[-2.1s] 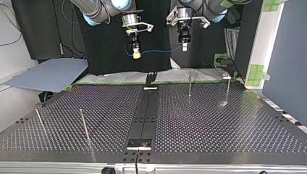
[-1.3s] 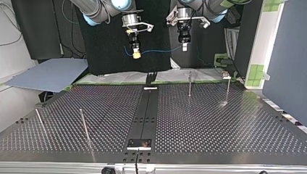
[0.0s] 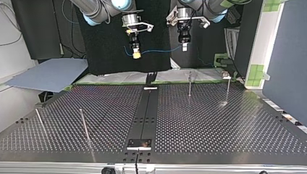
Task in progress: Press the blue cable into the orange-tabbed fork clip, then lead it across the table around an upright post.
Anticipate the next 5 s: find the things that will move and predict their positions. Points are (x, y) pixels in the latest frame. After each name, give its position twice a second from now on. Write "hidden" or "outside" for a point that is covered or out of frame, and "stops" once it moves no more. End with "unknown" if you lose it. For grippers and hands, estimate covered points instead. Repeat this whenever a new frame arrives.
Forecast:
blue cable: (174, 51) (174, 51) (174, 51) (174, 51) (174, 51) (174, 51) (175, 50) (175, 51) (175, 53) (176, 54) (177, 57)
robot's right gripper: (137, 55) (137, 55) (137, 55) (137, 55) (137, 55) (137, 55) (139, 54) (140, 46) (139, 51) (140, 61) (144, 64)

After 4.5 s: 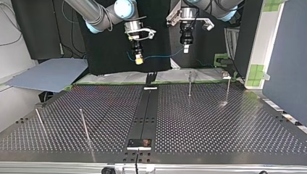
blue cable: (176, 54) (177, 57) (177, 61) (179, 62) (181, 65) (182, 68) (182, 70) (182, 72) (181, 74) (180, 76) (180, 76)
robot's left gripper: (186, 52) (189, 51) (188, 61) (194, 61) (194, 64) (196, 70) (199, 74) (201, 77) (200, 82) (202, 83) (202, 83)
robot's right gripper: (140, 61) (144, 64) (146, 65) (145, 71) (148, 73) (148, 73) (149, 74) (149, 76) (147, 77) (144, 79) (144, 79)

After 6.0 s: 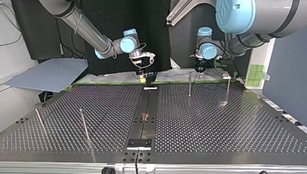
robot's left gripper: (200, 75) (199, 65) (198, 66) (196, 68) (195, 68) (195, 68) (193, 68) (191, 71) (187, 73) (184, 75) (183, 78)

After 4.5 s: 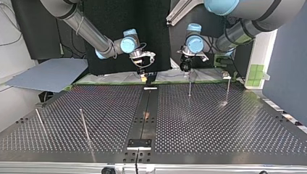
blue cable: (178, 75) (178, 76) (178, 76) (178, 76) (178, 78) (178, 77) (178, 76) (178, 77) (176, 80) (174, 86) (172, 92)
robot's left gripper: (184, 75) (183, 78) (181, 79) (179, 78) (179, 81) (180, 80) (181, 80) (178, 79) (174, 84) (171, 90) (171, 98)
robot's right gripper: (144, 78) (144, 78) (144, 78) (144, 79) (144, 79) (144, 79) (144, 79) (143, 80) (139, 86) (136, 95) (130, 107)

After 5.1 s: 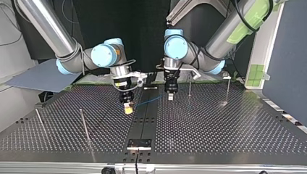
blue cable: (171, 93) (169, 98) (167, 103) (162, 110) (155, 115) (150, 115) (144, 115) (138, 114) (132, 113) (128, 111) (128, 109)
robot's left gripper: (171, 99) (170, 105) (169, 114) (164, 121) (158, 128) (152, 130) (136, 132) (121, 131) (108, 130) (101, 128) (102, 123)
robot's right gripper: (130, 109) (125, 113) (119, 119) (113, 124) (97, 130) (83, 132) (71, 133) (61, 133) (51, 133) (42, 133) (40, 131)

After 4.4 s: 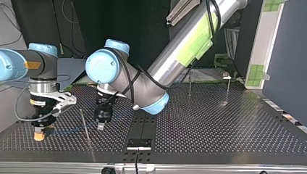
blue cable: (128, 112) (128, 109) (129, 107) (133, 104) (135, 103) (135, 102) (135, 102) (132, 101) (128, 98) (126, 97) (133, 97)
robot's left gripper: (101, 129) (102, 123) (105, 120) (109, 120) (110, 119) (114, 114) (115, 114) (114, 113) (113, 109) stops
robot's right gripper: (44, 133) (40, 132) (45, 127) (55, 120) (63, 111) (68, 108) (74, 101) (76, 92) (73, 82) (76, 72) (76, 68)

